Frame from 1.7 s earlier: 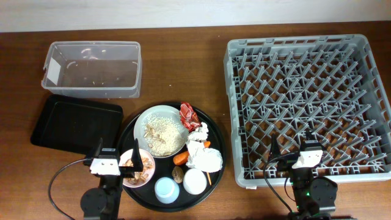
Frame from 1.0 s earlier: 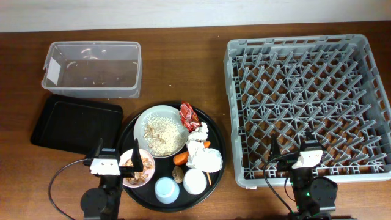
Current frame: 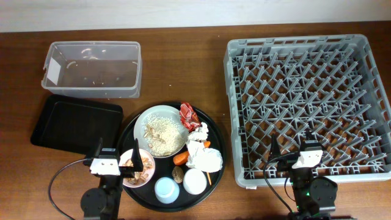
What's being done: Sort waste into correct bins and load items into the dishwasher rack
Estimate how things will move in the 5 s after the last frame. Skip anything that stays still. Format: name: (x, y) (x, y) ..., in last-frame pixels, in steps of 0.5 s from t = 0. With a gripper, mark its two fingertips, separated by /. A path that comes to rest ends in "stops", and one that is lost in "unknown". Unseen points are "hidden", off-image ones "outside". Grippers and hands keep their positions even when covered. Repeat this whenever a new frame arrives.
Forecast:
red wrapper: (189, 116) (189, 116) (189, 116) (189, 116) (188, 113) (187, 108) (100, 54) hidden (116, 66) stops
large crumpled white napkin: (203, 158) (203, 158) (203, 158) (203, 158) (203, 158) (203, 158) (203, 158) (203, 158) (203, 158) (165, 119) (108, 69)
robot's left gripper: (102, 139)/(135, 140) (101, 142)/(135, 144) (107, 120)/(139, 120) (169, 117)/(194, 118) (187, 122)/(194, 120) (187, 116)/(187, 116) (103, 60)/(103, 60) (114, 85)/(143, 81) (182, 140)/(200, 147) (164, 94)/(164, 94) (101, 63)/(129, 57)
robot's right gripper: (274, 134)/(306, 132) (275, 138)/(308, 135) (272, 143)/(304, 141) (270, 144)/(301, 144) (270, 146)/(301, 145) (270, 146)/(301, 145) (270, 146)/(301, 146) (268, 147)/(299, 146) (274, 146)/(305, 149) stops

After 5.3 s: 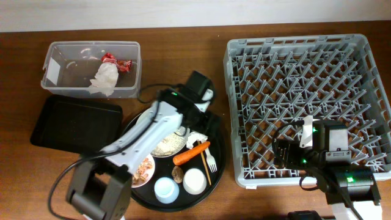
small crumpled white tissue: (198, 135) hidden hidden (108, 72) stops
white cup: (195, 182) (195, 182) (195, 182) (195, 182) (195, 182) hidden hidden hidden hidden (368, 125) (368, 125)
robot's left gripper: (185, 115)/(212, 124) (200, 115)/(200, 115) (97, 59)/(106, 56) (84, 135)/(116, 125) (88, 145)/(119, 134) stops
robot's right gripper: (275, 146)/(306, 149) (275, 147)/(306, 149) (273, 147)/(304, 150) (261, 149)/(292, 146) (187, 187)/(209, 165) (184, 188)/(202, 168) (188, 184)/(199, 171) (221, 122)/(238, 116) (374, 110)/(388, 122) (361, 104)/(386, 126) (212, 133)/(239, 117)

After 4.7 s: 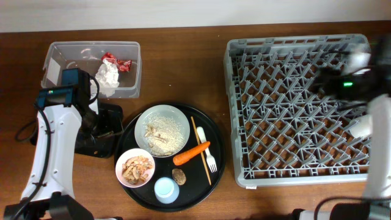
light blue cup: (166, 190) (166, 190) (166, 190) hidden hidden (313, 103) (352, 108) (348, 108) stops
pink bowl: (135, 167) (135, 167) (135, 167) (135, 168) (136, 169) (136, 169) (136, 169) (136, 169) (136, 169) (124, 152) (100, 118)
pile of peanut shells: (136, 169) (136, 169) (136, 169) (137, 170) (137, 170) (137, 170) (137, 170) (137, 170) (137, 170) (126, 155) (102, 121)
robot's left gripper: (88, 142)/(120, 132) (88, 142)/(120, 131) (88, 142)/(120, 131) (88, 142)/(120, 131) (88, 142)/(120, 131) (88, 141)/(120, 131) (88, 140)/(119, 130) (88, 140)/(119, 129) (138, 168)/(164, 167) (155, 178)/(155, 178) (124, 113)/(124, 113)
robot's right gripper: (319, 84)/(349, 97) (165, 186)/(184, 159) (155, 200)/(171, 174) (159, 195)/(170, 177) (176, 151)/(189, 138) (371, 92)/(387, 102) (351, 94)/(373, 110) (258, 114)/(286, 114) (243, 134)/(273, 129) (244, 134)/(275, 130) (275, 127)/(308, 130)

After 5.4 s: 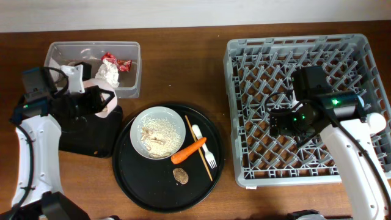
pink bowl: (100, 98) (90, 107) (90, 106) (125, 139) (154, 171) (158, 175) (160, 176) (162, 169) (216, 109) (343, 52) (357, 54)
pile of peanut shells: (100, 104) (91, 133) (93, 136) stops
robot's left gripper: (113, 94)/(113, 94) (96, 104)/(96, 104) (95, 103)/(95, 103) (115, 110)/(115, 110) (171, 177)/(171, 177) (111, 148)/(137, 142) (80, 159)/(106, 143) stops
robot's right gripper: (275, 128)/(309, 130) (275, 128)/(309, 130) (275, 128)/(309, 130) (275, 130)/(309, 132) (267, 133)/(300, 135) (228, 150)/(252, 138) (167, 173)/(185, 161) (173, 173)/(177, 171) (239, 93)/(239, 93) (362, 38)/(362, 38) (362, 53)/(362, 53)

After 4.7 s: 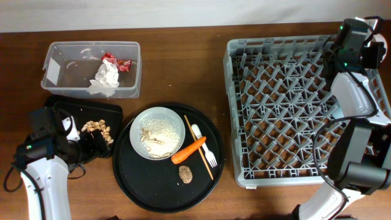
pink bowl: (376, 49) (344, 58) (318, 65) stops
orange carrot: (188, 151) (188, 151) (188, 151) (188, 151) (188, 151) hidden (169, 135) (101, 127) (65, 131) stops
robot's left gripper: (80, 160)/(106, 144) (80, 159)/(106, 143) (79, 157)/(105, 141) (79, 157)/(105, 141) (180, 140)/(200, 156) (189, 145)/(200, 157) (190, 137)/(194, 142) (77, 122)/(83, 119) (61, 125)/(66, 120) (128, 127)/(152, 122) (172, 173)/(195, 181)
robot's right gripper: (383, 51)/(383, 51) (358, 55)/(358, 55) (319, 72)/(326, 71) (278, 101)/(300, 101) (258, 126)/(280, 125) (258, 126)/(280, 125) (258, 127)/(280, 126) (259, 128)/(282, 127) (260, 129)/(282, 127) (259, 130)/(285, 128) (276, 126)/(306, 129)

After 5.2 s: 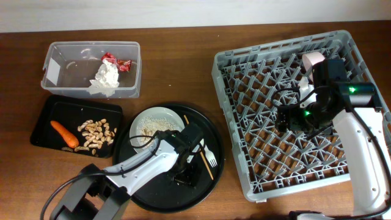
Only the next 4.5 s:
brown walnut-like lump: hidden hidden (177, 174) (157, 162) (122, 144) (88, 125) (74, 118) stops
grey plate with rice: (158, 133) (158, 133) (158, 133) (159, 133) (159, 133) (159, 133) (159, 133) (158, 133) (155, 133) (146, 131)
robot's left gripper: (172, 175)/(194, 183) (174, 175)/(189, 180) (172, 168)/(186, 172) (155, 137)/(165, 138) (68, 117)/(75, 111) (94, 121)/(123, 109) (183, 131)/(200, 136) (177, 133)/(191, 137) (183, 136)/(183, 136) (177, 140)/(177, 140)

